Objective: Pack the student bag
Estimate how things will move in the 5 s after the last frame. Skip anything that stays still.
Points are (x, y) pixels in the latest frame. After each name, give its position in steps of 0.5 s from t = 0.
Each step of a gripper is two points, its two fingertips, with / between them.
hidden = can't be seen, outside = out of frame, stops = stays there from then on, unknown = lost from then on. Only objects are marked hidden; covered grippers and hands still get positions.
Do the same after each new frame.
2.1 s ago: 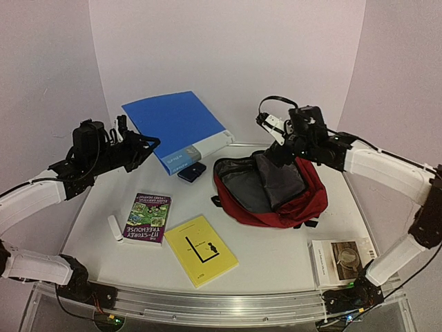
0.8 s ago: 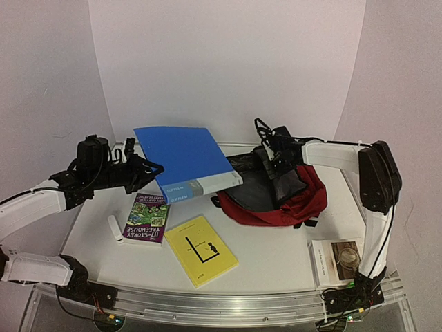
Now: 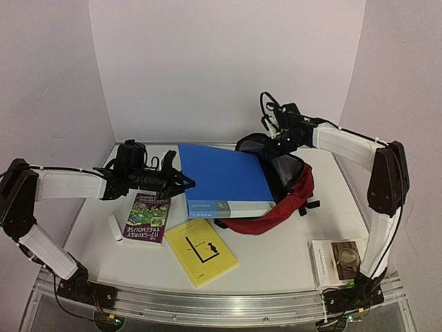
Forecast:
blue binder: (224, 182) (234, 179) (249, 177) (252, 179) (251, 181) (253, 185) stops
robot's left gripper: (193, 186)/(194, 184) (211, 187)/(212, 185) (223, 186)/(224, 184) (232, 190)/(234, 187) (213, 196)/(224, 187) (185, 166)/(200, 161) (194, 176)/(202, 176) (201, 159)/(201, 159) (213, 205)/(222, 215) (218, 213)/(220, 228) (229, 220)/(230, 231)
robot's right gripper: (268, 151)/(268, 151) (261, 155)/(261, 155) (259, 157)/(259, 157) (252, 160)/(252, 160) (255, 156)/(255, 156) (263, 157)/(263, 157) (263, 157)/(263, 157) (265, 157)/(265, 157) (266, 159)/(266, 159) stops

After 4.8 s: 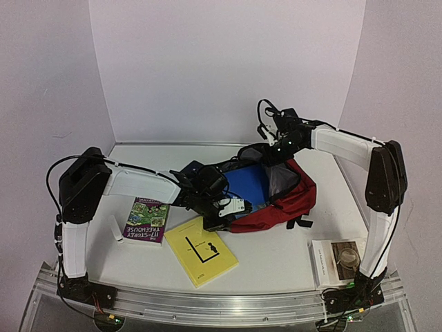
blue binder: (253, 187) (253, 187) (253, 187) (253, 187) (255, 184) (256, 182) (255, 185) (254, 187) (254, 187) (255, 195) (257, 204)
red backpack: (257, 192) (257, 192) (257, 192) (257, 192) (257, 186) (258, 183) (258, 185) (257, 187) (256, 187) (259, 194) (263, 201)
robot's left gripper: (227, 217)/(228, 230) (233, 224)/(233, 225) (236, 208)/(238, 218) (234, 222)/(236, 227) (241, 198)/(241, 199) (235, 191)/(235, 192) (225, 197)/(230, 207) (216, 171)/(237, 189) (227, 193)/(246, 208) (270, 225)/(286, 241) (297, 242)/(313, 253)
robot's right gripper: (264, 161)/(264, 161) (264, 162)/(264, 162) (265, 161)/(265, 161) (264, 163)/(264, 163) (264, 161)/(264, 161) (267, 148)/(267, 148) (263, 155)/(269, 154) (291, 155)/(311, 148) (339, 230)/(353, 214) (365, 242)/(376, 223) (358, 253)/(367, 239)

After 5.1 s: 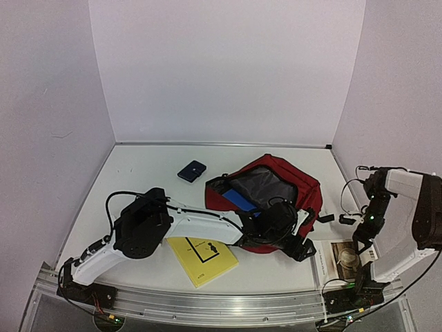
blue binder: (257, 205) (253, 202) (249, 198) (248, 193) (248, 192) (248, 189) (247, 183) (248, 177) stops
red backpack: (264, 203) (260, 200) (256, 198) (254, 194) (255, 193) (254, 190) (252, 185) (250, 180) stops
white textbook with coffee cup cover: (344, 263) (335, 263) (326, 263) (322, 263) (322, 263) (312, 257) (299, 248) (289, 239) (289, 239) (287, 241) (284, 230)
robot's left gripper: (298, 242)/(313, 253) (269, 231)/(286, 240) (227, 205)/(246, 213) (256, 244)/(270, 261) (274, 250)/(285, 264) (268, 242)/(280, 253) (245, 224)/(258, 231) (225, 205)/(243, 212) (250, 239)/(267, 246) (244, 232)/(262, 238) (228, 208)/(252, 216)
robot's right gripper: (357, 252)/(367, 238) (347, 244)/(356, 236) (315, 231)/(324, 225) (313, 215)/(326, 207) (344, 235)/(355, 226) (330, 244)/(338, 237) (299, 228)/(307, 221) (292, 204)/(304, 197) (319, 225)/(329, 221) (313, 229)/(316, 228) (315, 211)/(315, 211)

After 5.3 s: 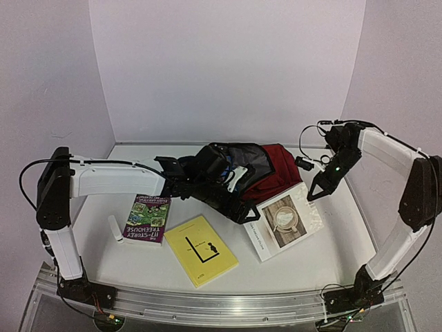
blue binder: (248, 177) (248, 177) (248, 177) (248, 177) (248, 177) (248, 177) (249, 177) (254, 180) (257, 186) (259, 192) (259, 191)
red backpack: (250, 180) (250, 180) (250, 180) (250, 180) (250, 180) (250, 180) (252, 181) (257, 184) (258, 188) stops
white textbook with coffee cup cover: (282, 222) (279, 223) (276, 225) (254, 211) (209, 181) (171, 157) (173, 167) (193, 173) (224, 191) (232, 187) (242, 179)
robot's left gripper: (238, 207)/(258, 218) (241, 203)/(258, 213) (254, 220)/(260, 224) (243, 221)/(248, 222) (188, 164)/(194, 161) (157, 166)/(164, 160) (157, 175)/(163, 169) (176, 179)/(182, 172) (211, 198)/(214, 190) (214, 192)/(215, 182) (228, 184)/(230, 174)
robot's right gripper: (309, 198)/(309, 198) (300, 193)/(300, 193) (295, 196)/(295, 196) (284, 172)/(291, 157) (259, 132)/(275, 124) (228, 157)/(244, 149) (236, 175)/(244, 171) (251, 159)/(251, 159) (257, 168)/(257, 167) (258, 171)/(258, 171) (254, 164)/(255, 164)

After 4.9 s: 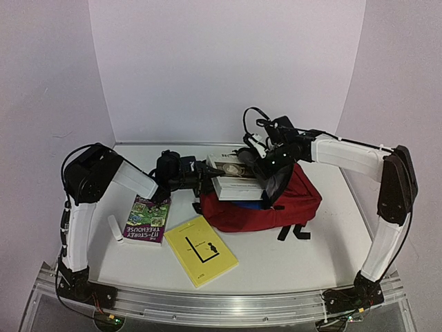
blue binder: (260, 192) (253, 190) (248, 192) (248, 192) hidden hidden (248, 192) (249, 192) (249, 191) stops
red backpack: (260, 194) (253, 189) (250, 191) (249, 192) (249, 192) (249, 192) (249, 192) (250, 191) (251, 190) stops
white textbook with coffee cup cover: (237, 177) (250, 181) (249, 184) (244, 189) (240, 190) (240, 191) (252, 185) (268, 178) (268, 178) (271, 180) hidden
robot's left gripper: (223, 183)/(224, 173) (239, 193)/(242, 184) (245, 187)/(248, 179) (225, 200)/(237, 187) (221, 203)/(236, 190) (219, 200)/(231, 191) (238, 193)/(243, 189) (252, 189)/(257, 184) (245, 193)/(256, 185) (239, 187)/(245, 183) (249, 184)/(254, 181)
robot's right gripper: (255, 170)/(255, 170) (248, 157)/(248, 157) (242, 160)/(242, 160) (250, 161)/(250, 161) (249, 163)/(249, 163) (248, 164)/(248, 164) (245, 165)/(246, 165) (244, 166)/(245, 166) (253, 161)/(253, 161) (256, 162)/(256, 162) (241, 170)/(241, 170)

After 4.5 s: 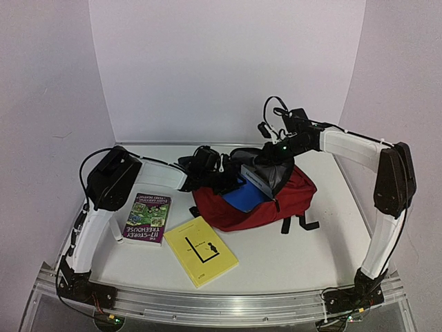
purple Treehouse book: (147, 219) (147, 219) (147, 219) (147, 219) (147, 219) (147, 219) (148, 219) (153, 218) (156, 217) (161, 203) (166, 188)
robot's left gripper: (239, 187)/(245, 183) (249, 184)/(254, 181) (233, 190)/(246, 183) (175, 195)/(199, 185) (120, 215)/(142, 202) (122, 221)/(142, 209) (130, 223)/(143, 213) (138, 212)/(143, 208) (145, 215)/(148, 212) (143, 189)/(145, 187) (145, 167)/(146, 166)
robot's right gripper: (256, 162)/(256, 162) (241, 170)/(241, 170) (254, 169)/(254, 169) (258, 178)/(270, 177) (241, 160)/(260, 154) (184, 191)/(200, 182) (165, 225)/(180, 218) (165, 227)/(176, 223) (165, 227)/(177, 223) (170, 190)/(187, 186) (206, 173)/(218, 174)

